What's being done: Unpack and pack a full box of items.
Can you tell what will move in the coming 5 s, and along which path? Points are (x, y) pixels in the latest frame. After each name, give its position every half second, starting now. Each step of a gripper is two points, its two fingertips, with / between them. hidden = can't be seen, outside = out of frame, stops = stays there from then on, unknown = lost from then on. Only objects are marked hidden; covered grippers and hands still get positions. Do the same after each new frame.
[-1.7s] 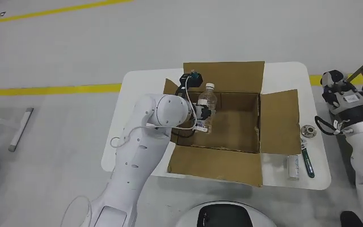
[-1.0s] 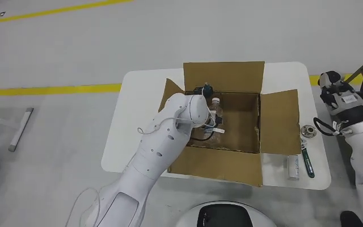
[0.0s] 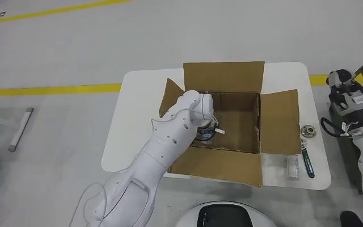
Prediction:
clear bottle with blue and white label: (209, 126) (209, 128) (218, 130) stops
robot's left gripper: (201, 131)/(216, 132) (196, 132)/(220, 132) (198, 122)/(231, 124) (197, 108)/(233, 112) (176, 99)/(215, 101) (172, 100)/(210, 101) stops
robot's right gripper: (330, 71)/(330, 71) (331, 74)/(331, 74) (338, 89)/(338, 89) (329, 110)/(330, 110) (320, 124)/(320, 124) (315, 131)/(315, 131) (315, 146)/(316, 146) (294, 151)/(305, 150) (286, 158)/(305, 156) (280, 162)/(307, 161) (278, 162)/(297, 161)

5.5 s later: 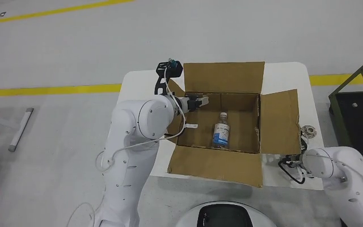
small white spray bottle: (293, 161) (319, 133) (295, 128) (271, 123) (260, 122) (251, 122) (246, 122) (246, 122) (244, 123) (234, 128) (231, 130)
robot's left gripper: (172, 100)/(210, 101) (172, 100)/(210, 101) (167, 98)/(205, 98) (143, 96)/(180, 91) stops
robot's right gripper: (283, 161)/(291, 160) (310, 129)/(318, 131) (314, 115)/(315, 117) (269, 120)/(271, 119) (237, 120)/(243, 120) (237, 120)/(243, 120) (237, 120)/(243, 120) (237, 120)/(243, 120) (236, 119)/(243, 120) (227, 126)/(234, 126) (224, 128)/(231, 128)

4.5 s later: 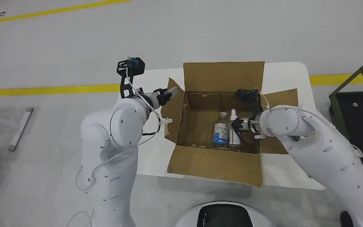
clear bottle with blue and white label: (221, 131) (221, 131) (214, 130) (209, 130) (207, 130) (202, 129) stops
small white spray bottle: (234, 128) (231, 130) (223, 128) (221, 127) (220, 132) (216, 132) (216, 131) stops
robot's right gripper: (227, 126)/(234, 126) (224, 128)/(231, 128) (218, 129)/(225, 130) (216, 124)/(224, 124) (214, 129)/(221, 130) (210, 128)/(217, 129) (208, 127)/(220, 129) (205, 123)/(220, 125) (260, 84)/(260, 84) (334, 105)/(334, 105) (327, 147)/(328, 147)

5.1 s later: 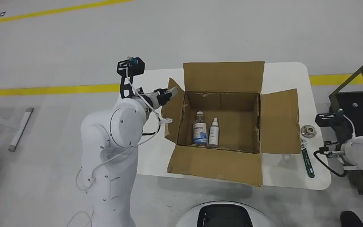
green-handled adjustable wrench: (306, 158) (306, 158) (306, 158) (306, 158) (306, 158) (306, 158) (306, 158) (313, 141) (322, 120) (319, 102) (272, 97)
robot's right gripper: (320, 150)/(327, 149) (301, 156)/(319, 155) (300, 156)/(321, 154) (300, 158)/(318, 157) (298, 159)/(314, 158) (299, 158)/(315, 157) (297, 160)/(312, 159) (304, 158)/(305, 158) (316, 128)/(317, 128) (321, 100)/(321, 100) (262, 100)/(263, 100)

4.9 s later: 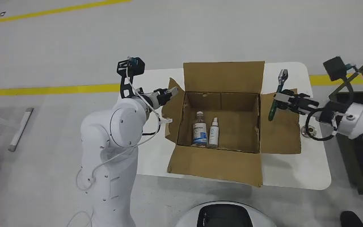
green-handled adjustable wrench: (278, 95) (244, 105) (233, 115) (228, 124) (222, 134) stops
robot's right gripper: (274, 97)/(275, 97) (235, 109)/(235, 109) (234, 116)/(234, 117) (227, 127)/(228, 127) (221, 133)/(221, 133) (210, 130)/(230, 132) (231, 89)/(257, 98) (337, 112)/(338, 113) (341, 128)/(341, 128) (339, 123)/(339, 123) (322, 119)/(322, 119)

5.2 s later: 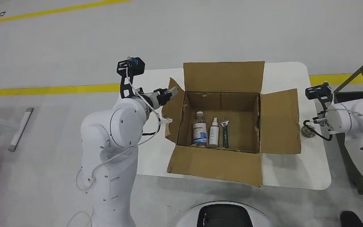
round metal flange: (309, 131) (309, 131) (309, 131) (309, 131) (309, 131) (309, 131) (309, 131) (308, 131) (305, 119) (280, 110) (260, 103)
robot's right gripper: (320, 119)/(321, 119) (312, 121)/(330, 118) (299, 122)/(340, 115) (305, 126)/(326, 122) (304, 127)/(324, 124) (301, 130)/(321, 126) (301, 130)/(316, 128) (301, 130)/(311, 128) (302, 116)/(308, 117) (308, 86)/(309, 89) (247, 106)/(251, 104)

